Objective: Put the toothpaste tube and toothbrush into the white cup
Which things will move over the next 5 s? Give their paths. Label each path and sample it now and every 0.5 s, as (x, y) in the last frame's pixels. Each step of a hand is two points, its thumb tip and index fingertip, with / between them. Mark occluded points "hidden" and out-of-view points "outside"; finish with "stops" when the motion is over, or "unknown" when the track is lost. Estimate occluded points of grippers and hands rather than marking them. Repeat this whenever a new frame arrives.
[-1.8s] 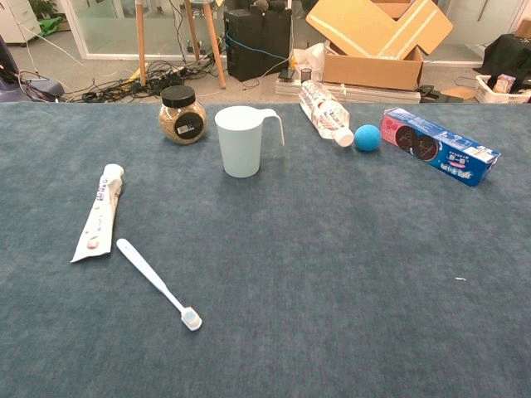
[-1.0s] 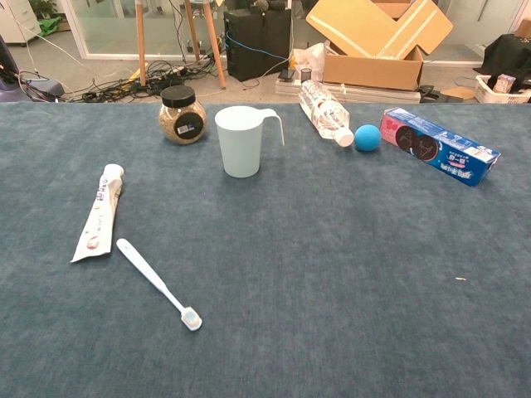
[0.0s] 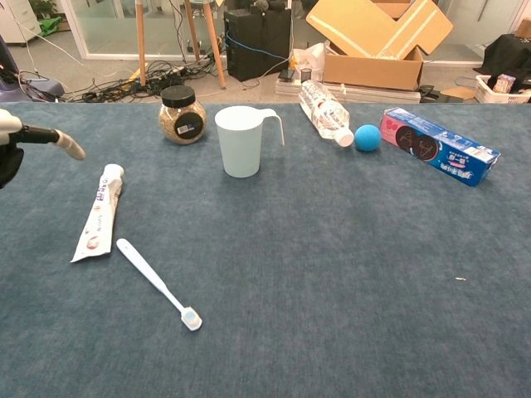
white toothpaste tube: (101, 215) (101, 215) (101, 215) (100, 214) (96, 213) (81, 213) (77, 213) stops
left robot hand: (20, 152)/(83, 158) (53, 167)/(103, 175) (80, 180)/(119, 190) (82, 187)/(116, 197) (61, 182)/(87, 195) (46, 179)/(52, 202) (45, 183)/(58, 174) (39, 204)/(56, 178) (35, 225)/(50, 192) (45, 228)/(49, 204) (46, 224)/(44, 204)

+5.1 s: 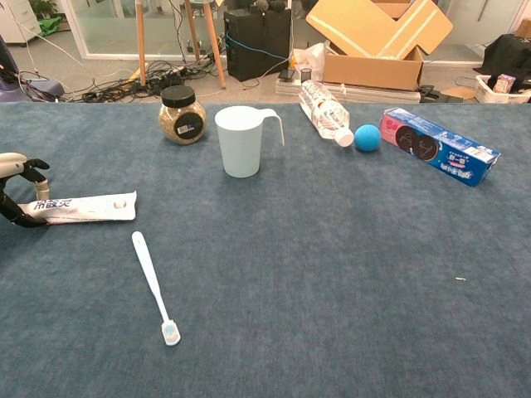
white toothpaste tube: (73, 210) (79, 198) (78, 175) (77, 149) (89, 107) (123, 57) (168, 26) (216, 36) (224, 52) (227, 70) (235, 98)
left robot hand: (46, 222)/(43, 203) (45, 201)/(44, 182) (53, 166)/(53, 147) (62, 131)/(63, 112) (81, 86)/(82, 70) (117, 32)/(115, 21) (162, 0)/(161, 0) (216, 8)/(215, 0) (227, 28)/(224, 13) (229, 45)/(225, 30) (238, 74)/(231, 59)

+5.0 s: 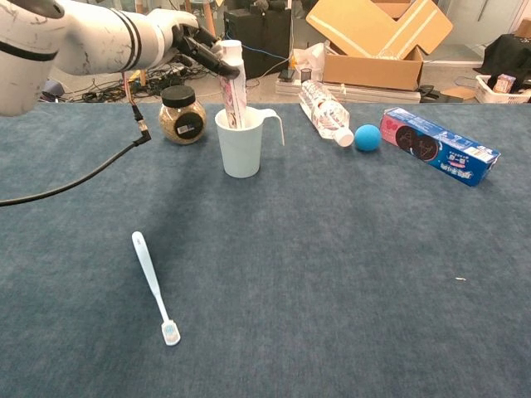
white toothpaste tube: (235, 98) (241, 110) (238, 118) (233, 118) stops
left robot hand: (238, 74)/(231, 59) (243, 83)/(238, 68) (236, 84)/(242, 74) (226, 70)/(236, 59) (199, 61)/(215, 44) (133, 76)/(158, 80) (68, 189)/(131, 216) (89, 253)/(161, 258) (104, 261)/(170, 266) (111, 275)/(166, 261) (117, 286)/(159, 255)

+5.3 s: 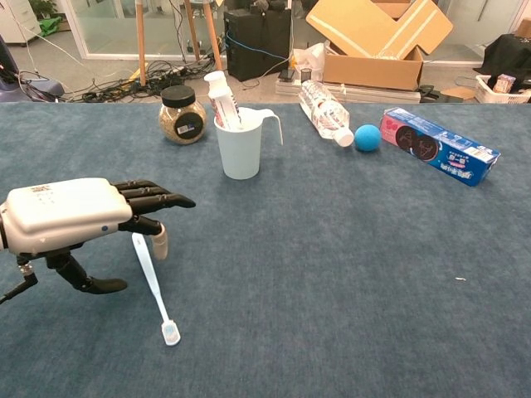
light blue toothbrush: (155, 288) (155, 288) (155, 288) (155, 288) (155, 288) (154, 289) (153, 290) (152, 286) (149, 258) (149, 196) (161, 107)
left robot hand: (126, 285)/(161, 258) (139, 290)/(174, 265) (146, 296)/(178, 275) (144, 297)/(173, 278) (145, 298)/(169, 282) (147, 297)/(164, 285) (148, 293)/(160, 286) (149, 291)/(159, 284) (146, 264)/(156, 256) (143, 199)/(153, 191) (159, 109)/(165, 102)

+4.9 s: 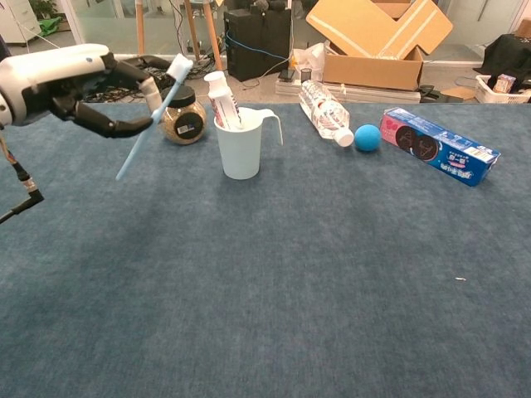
light blue toothbrush: (155, 117) (186, 68) (207, 38) (227, 31) (248, 35) (254, 50) (250, 63) (249, 78) (250, 98) (258, 107) (251, 106)
left robot hand: (152, 121)/(158, 112) (186, 63)/(192, 61) (206, 30)/(209, 27) (226, 26)/(230, 26) (248, 29)/(252, 32) (253, 44)/(258, 45) (250, 57)/(255, 59) (248, 66)/(253, 65) (249, 74)/(252, 67) (250, 71)/(260, 63) (242, 67)/(251, 61)

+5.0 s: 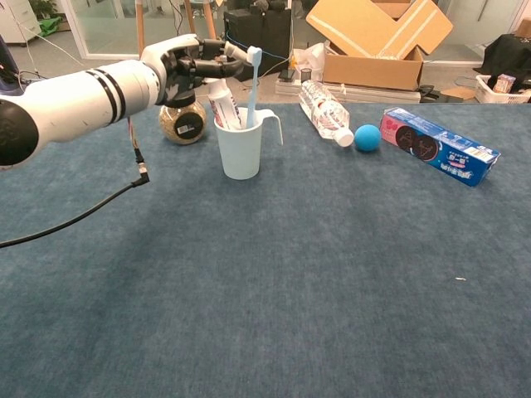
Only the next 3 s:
light blue toothbrush: (251, 106) (249, 104) (248, 109) (245, 120) (242, 126) stops
left robot hand: (242, 67)/(251, 61) (235, 74)/(243, 59) (232, 73)/(242, 64) (223, 68)/(228, 47) (182, 68)/(191, 30) (122, 73)/(143, 23) (22, 88)/(39, 37)

